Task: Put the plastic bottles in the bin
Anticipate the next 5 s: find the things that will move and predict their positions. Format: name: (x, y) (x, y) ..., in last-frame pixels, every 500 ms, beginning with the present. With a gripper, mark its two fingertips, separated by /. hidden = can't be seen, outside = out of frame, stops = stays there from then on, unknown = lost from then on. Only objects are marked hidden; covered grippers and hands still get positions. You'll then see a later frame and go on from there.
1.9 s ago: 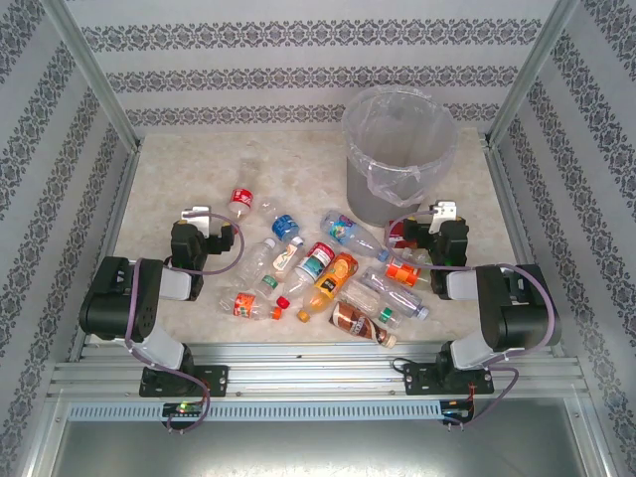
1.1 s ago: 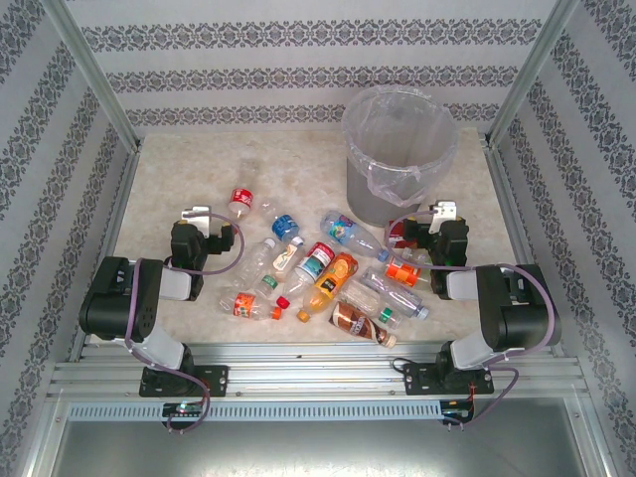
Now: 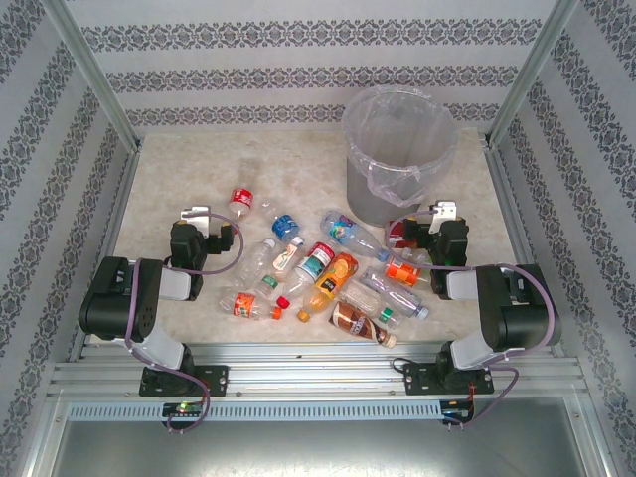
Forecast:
brown coffee bottle: (361, 324) (361, 324) (361, 324) (361, 324) (361, 324) (361, 324) (357, 326) (356, 330) (358, 321) (360, 303) (367, 236)
robot's left gripper: (191, 221)/(224, 223) (186, 214)/(222, 215) (221, 196)/(259, 201) (244, 219)/(276, 226) (256, 234)/(280, 251) (261, 245)/(281, 264) (255, 240)/(277, 262) (254, 240)/(277, 261) (254, 239)/(277, 260) (272, 217)/(290, 239) (296, 175)/(309, 197)
robot's right gripper: (412, 216)/(446, 217) (417, 206)/(453, 207) (409, 223)/(446, 225) (367, 259)/(402, 254) (348, 306)/(370, 291) (345, 322)/(363, 307) (341, 329)/(356, 313) (335, 331)/(351, 312) (333, 330)/(346, 315) (336, 304)/(350, 292) (352, 226)/(369, 218)

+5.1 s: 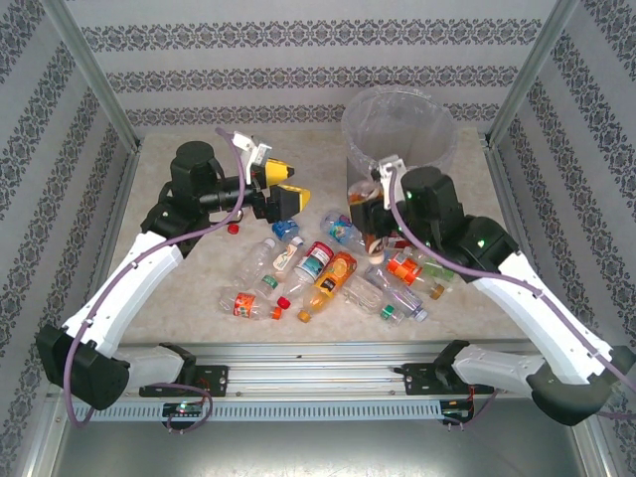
brown coffee bottle: (369, 220) (384, 147) (397, 109) (398, 134) (397, 148) (394, 158) hidden hidden hidden hidden hidden
robot's left gripper: (294, 171)/(309, 194) (287, 174)/(305, 198) (283, 175)/(304, 198) (283, 174)/(303, 198) (289, 180)/(311, 206) (292, 184)/(315, 210) (292, 184)/(315, 210) (294, 187)/(317, 212) (295, 187)/(319, 213) (294, 189)/(317, 217) (294, 196)/(314, 227)
robot's right gripper: (353, 207)/(371, 200) (374, 129)/(393, 124) (388, 89)/(408, 87) (389, 115)/(406, 113) (386, 139)/(402, 138) (380, 160)/(394, 159) (376, 168)/(394, 166) (374, 165)/(399, 163) (383, 140)/(410, 138) (385, 141)/(415, 138) (369, 213)/(396, 203)

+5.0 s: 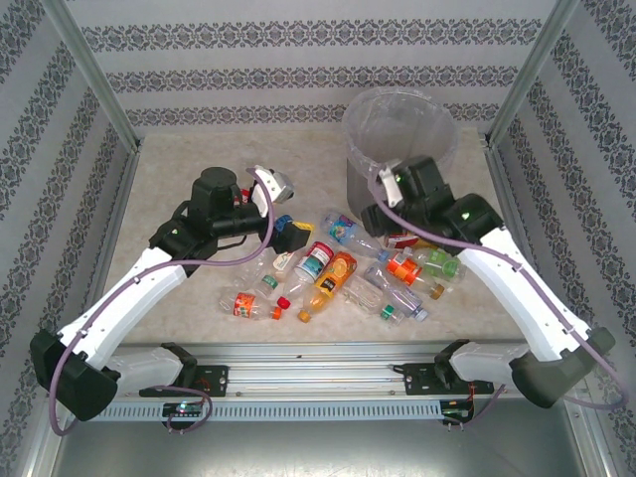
robot's left gripper: (294, 196)/(314, 227) (297, 212)/(315, 247) (298, 217)/(317, 250) stops
robot's right gripper: (369, 215)/(395, 205) (366, 274)/(390, 264) (357, 294)/(380, 285) (352, 296)/(375, 286) (355, 296)/(378, 285) (354, 298)/(377, 285) (350, 304)/(374, 290) (351, 306)/(377, 289) (354, 305)/(377, 289) (349, 310)/(369, 293) (350, 298)/(369, 285)

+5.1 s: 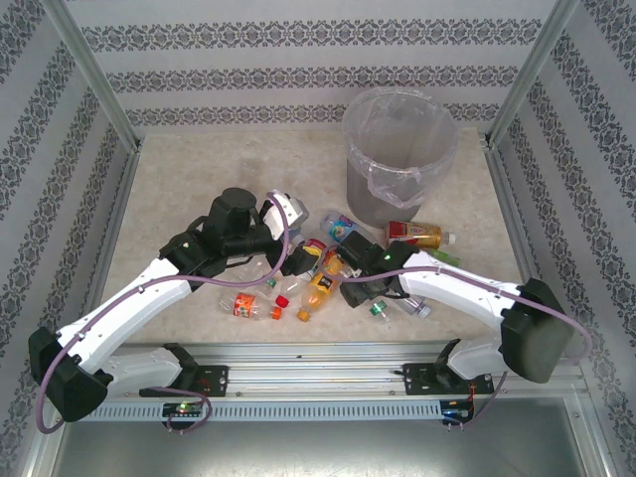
clear bottle with green neck label: (368, 291) (365, 253) (375, 191) (391, 128) (399, 117) (402, 138) (400, 146) hidden hidden hidden hidden
robot's left gripper: (300, 218)/(320, 252) (301, 217)/(322, 248) (301, 214)/(321, 244) (302, 210)/(321, 241) (301, 208)/(321, 239) (300, 207)/(321, 239) (299, 209)/(321, 240) (300, 209)/(321, 240) (301, 212)/(322, 241) (302, 213)/(323, 244) (308, 221)/(325, 255)
robot's right gripper: (352, 294)/(371, 283) (351, 258)/(371, 251) (365, 188)/(386, 183) (380, 118)/(404, 113) (389, 110)/(411, 105) (391, 135)/(411, 130) (392, 148)/(413, 142) (390, 147)/(419, 140) (400, 118)/(441, 114) (386, 170)/(428, 158) (379, 248)/(414, 243)

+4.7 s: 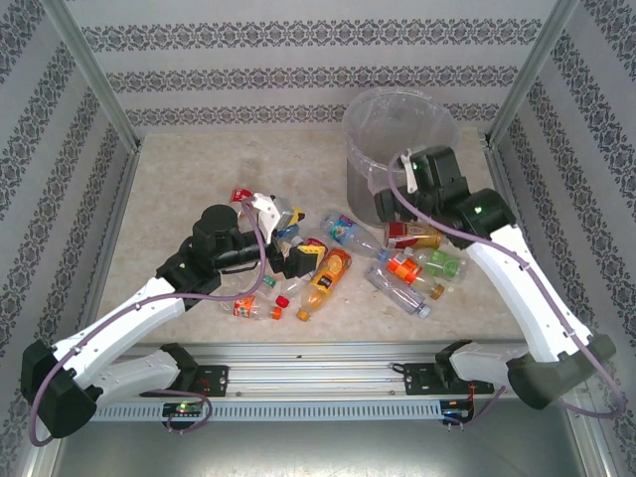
clear bluish bottle with white cap: (396, 290) (396, 290) (396, 290) (396, 295) (392, 301) (390, 304) (387, 306) (385, 304) (380, 281) (383, 229) (393, 166)
robot's left gripper: (305, 217)/(324, 249) (311, 224)/(327, 258) (313, 228)/(329, 263) (313, 229)/(330, 263) (315, 231)/(331, 265) (315, 231)/(331, 266) (315, 231)/(331, 266) (315, 231)/(331, 266) (312, 229)/(331, 261) (308, 219)/(328, 250) (302, 210)/(322, 240)
robot's right gripper: (385, 199)/(426, 189) (379, 265)/(412, 262) (377, 282)/(408, 281) (376, 289)/(408, 286) (371, 298)/(402, 294) (372, 301)/(398, 299) (368, 304)/(396, 302) (369, 305)/(391, 302) (365, 280)/(383, 277) (357, 237)/(376, 233) (372, 166)/(393, 162)

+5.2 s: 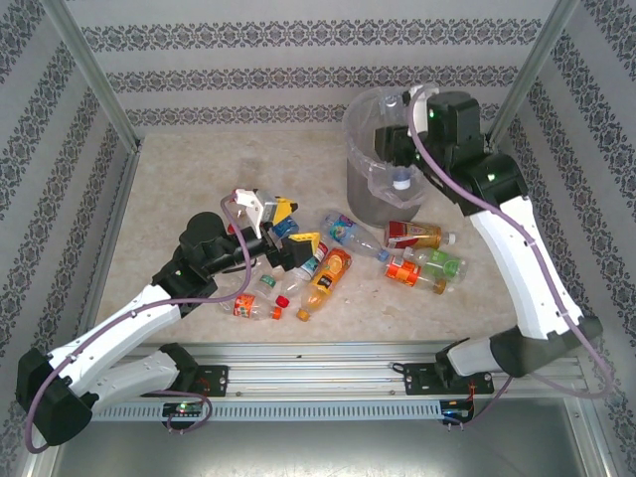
orange-label bottle with gold cap: (413, 275) (413, 275) (413, 275) (413, 275) (413, 275) (413, 275) (413, 275) (413, 275) (413, 277) (411, 281) (408, 290)
robot's left gripper: (298, 206)/(319, 234) (296, 205)/(317, 233) (299, 207)/(320, 235) (302, 212)/(322, 240) (302, 212)/(323, 240) (303, 214)/(323, 243) (307, 214)/(326, 244) (314, 220)/(331, 248) stops
robot's right gripper: (382, 135)/(404, 132) (386, 103)/(408, 99) (390, 125)/(409, 120) (391, 145)/(413, 139) (390, 143)/(417, 138) (404, 134)/(435, 131) (401, 193)/(434, 195) (394, 247)/(428, 254) (389, 258)/(422, 266) (384, 266)/(418, 270) (381, 272)/(415, 274)

